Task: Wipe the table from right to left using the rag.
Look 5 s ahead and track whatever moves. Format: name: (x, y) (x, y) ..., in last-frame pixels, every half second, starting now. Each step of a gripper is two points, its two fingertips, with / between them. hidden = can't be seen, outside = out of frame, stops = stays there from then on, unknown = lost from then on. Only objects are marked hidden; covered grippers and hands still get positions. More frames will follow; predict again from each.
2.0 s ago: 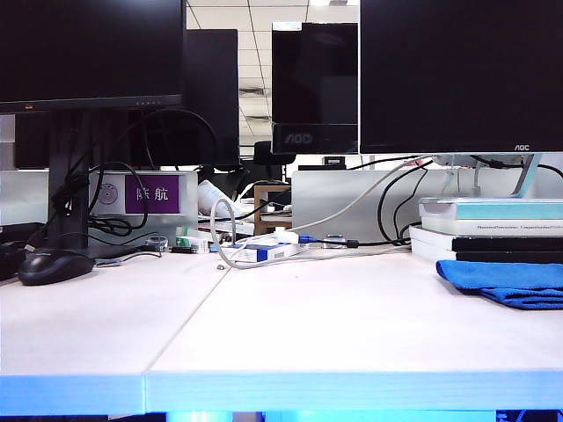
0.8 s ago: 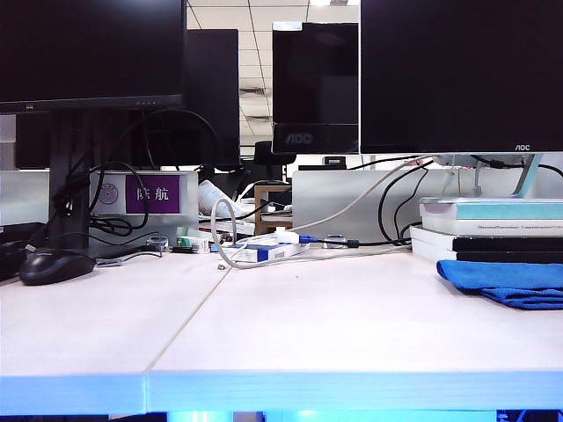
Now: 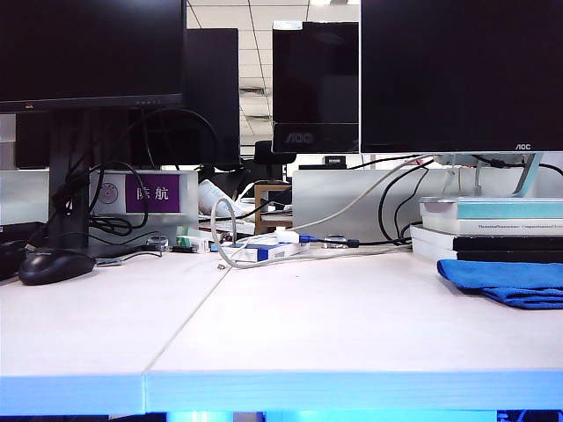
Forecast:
blue rag: (524, 284) (524, 284) (524, 284) (524, 284) (525, 283) (530, 283) (548, 292) (507, 298) (430, 305) (353, 310) (277, 312)
black robot gripper: outside (524, 76)/(530, 76) (526, 130)/(531, 131) (509, 230)/(541, 233) (513, 276)/(534, 276) (525, 282)/(532, 282) (542, 287)/(549, 287) (488, 293)/(495, 293) (402, 299)/(410, 299) (329, 304)/(336, 304) (259, 305)/(265, 305)

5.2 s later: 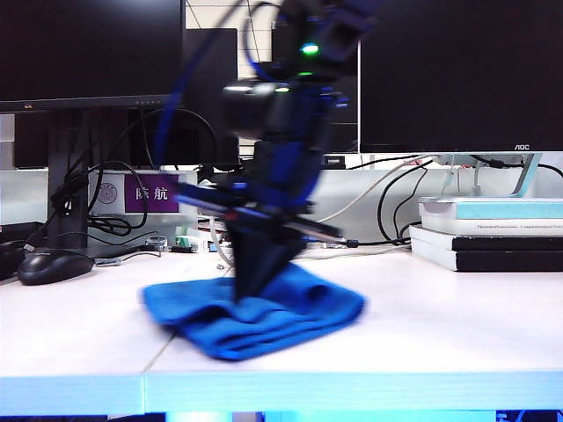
blue rag: (252, 311) (192, 307) (150, 306) (90, 310) (47, 313) (16, 314) (9, 316) (16, 319) (21, 317) (24, 313) (26, 310)
black robot gripper: (237, 305)/(243, 305) (178, 304)/(185, 304) (138, 304)/(145, 304) (76, 306)/(83, 306) (30, 307)/(35, 307) (0, 309)/(0, 309) (0, 307)/(0, 309) (0, 303)/(0, 308) (0, 275)/(11, 286) (0, 264)/(28, 271) (0, 271)/(48, 271)

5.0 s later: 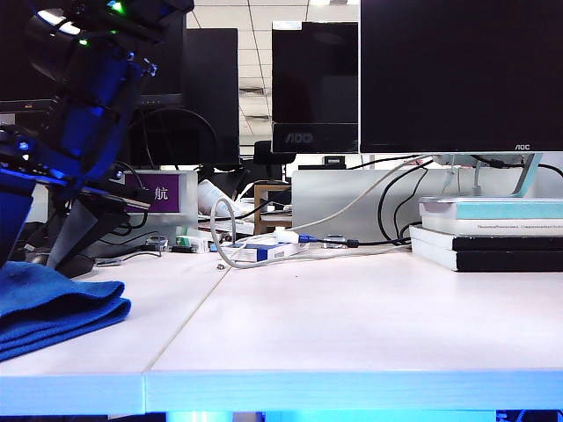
black robot gripper: (0, 271)/(48, 271) (0, 271)/(48, 271) (0, 272)/(48, 272) (0, 268)/(40, 271) (0, 266)/(33, 272) (0, 246)/(32, 255) (9, 167)/(48, 178) (42, 11)/(91, 21) outside outside outside

